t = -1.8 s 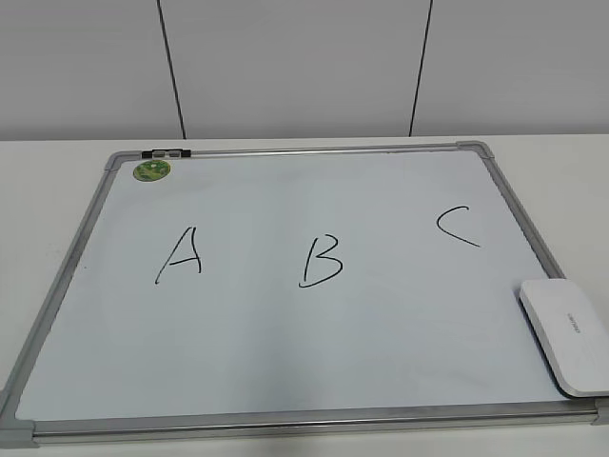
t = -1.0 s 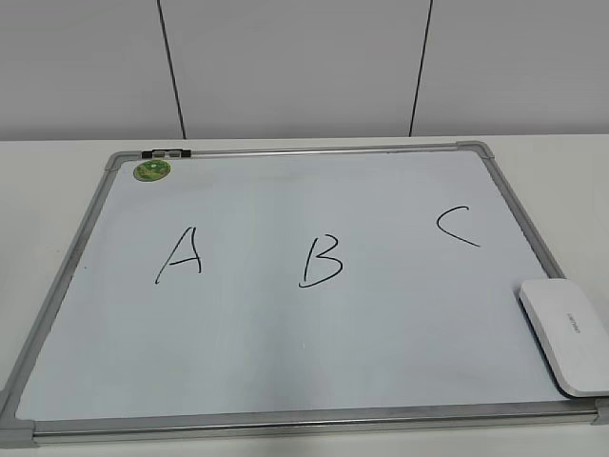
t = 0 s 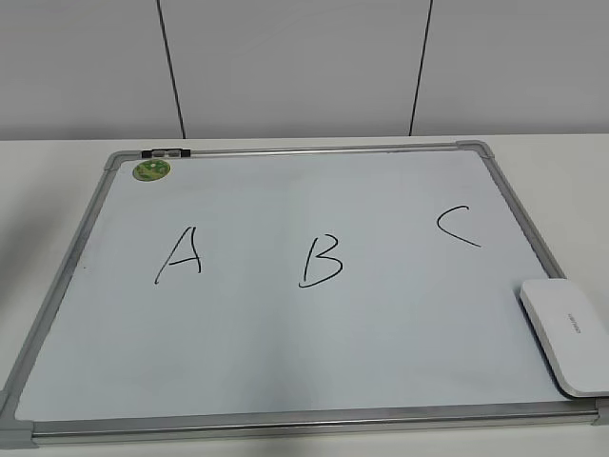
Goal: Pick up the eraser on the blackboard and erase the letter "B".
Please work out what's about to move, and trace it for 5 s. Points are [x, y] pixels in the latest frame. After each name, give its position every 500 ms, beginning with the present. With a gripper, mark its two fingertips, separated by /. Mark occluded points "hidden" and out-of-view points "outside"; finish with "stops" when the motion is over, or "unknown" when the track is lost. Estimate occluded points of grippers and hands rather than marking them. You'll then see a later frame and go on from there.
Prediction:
robot's left gripper: outside/[22, 170] [43, 150]/[65, 151] [84, 175]/[104, 176] [103, 223]/[121, 223] [106, 233]/[124, 234] [108, 234]/[126, 235] [115, 236]/[125, 236] stops
robot's right gripper: outside outside outside outside outside outside outside outside outside outside [573, 337]/outside

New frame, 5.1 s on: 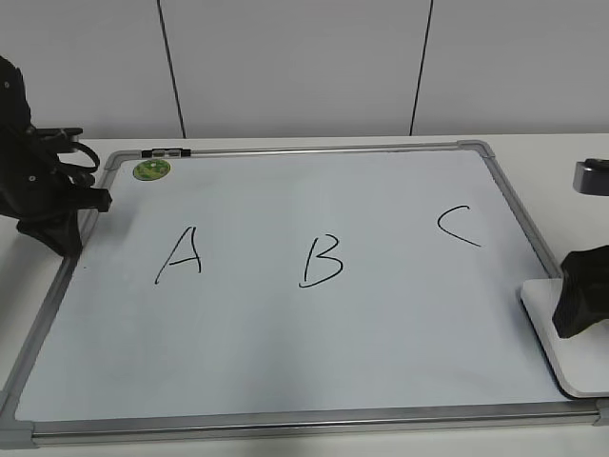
white eraser: [569, 337] [569, 337] [569, 337] [569, 337] [525, 304] [478, 270] [432, 235] [392, 236] [363, 241] [347, 251] [307, 271]
robot's right gripper: [565, 332]/outside [549, 321]/outside [542, 330]/[607, 327] [531, 337]/[594, 335] [537, 335]/[588, 334] [513, 272]/[563, 272] [405, 236]/[445, 226] [347, 245]/[385, 233] [330, 249]/[367, 238] [316, 258]/[353, 245] [274, 280]/[311, 263]

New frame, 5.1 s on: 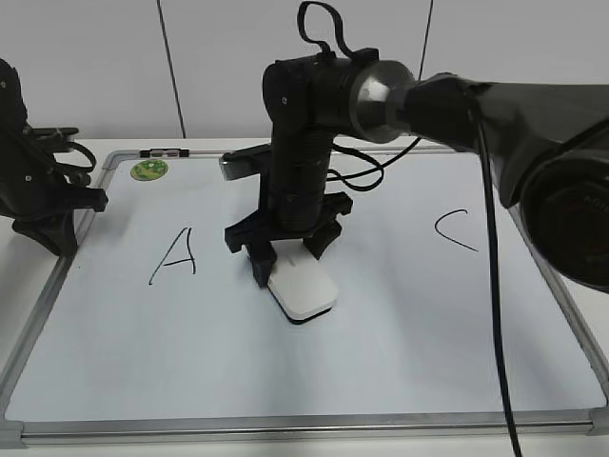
white eraser: [295, 277] [284, 282] [297, 273] [310, 265] [355, 242] [442, 202] [531, 225] [547, 234] [546, 236] [539, 245] [532, 251]
robot's right gripper: [258, 287]/[297, 271] [255, 286]/[295, 271] [262, 281]/[303, 267] [286, 269]/[326, 256] [317, 251]/[356, 242] [412, 201]/[454, 190] [499, 226]/[545, 223] [515, 233]/[561, 231] [515, 233]/[560, 232] [508, 244]/[552, 242] [503, 249]/[548, 247]

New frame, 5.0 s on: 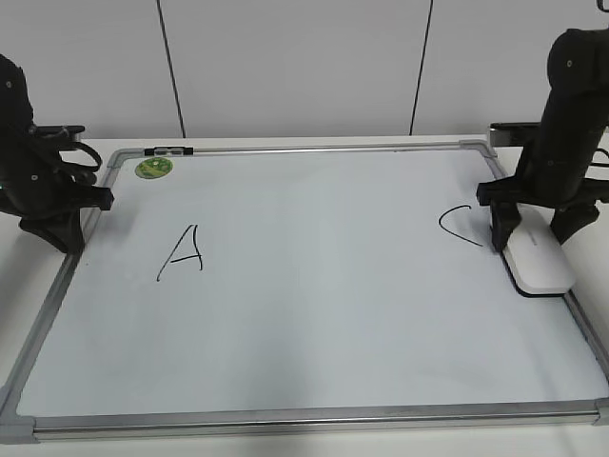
robot's left gripper: [120, 234]/[123, 234] [120, 234]/[124, 234] [84, 208]/[132, 210] [69, 181]/[118, 183] outside/[56, 202] outside outside outside outside outside outside
robot's right gripper: [502, 249]/[548, 247] [504, 229]/[553, 226] [508, 225]/[558, 222] [513, 194]/[565, 191] [511, 179]/[574, 166] [558, 222]/outside outside outside outside outside outside

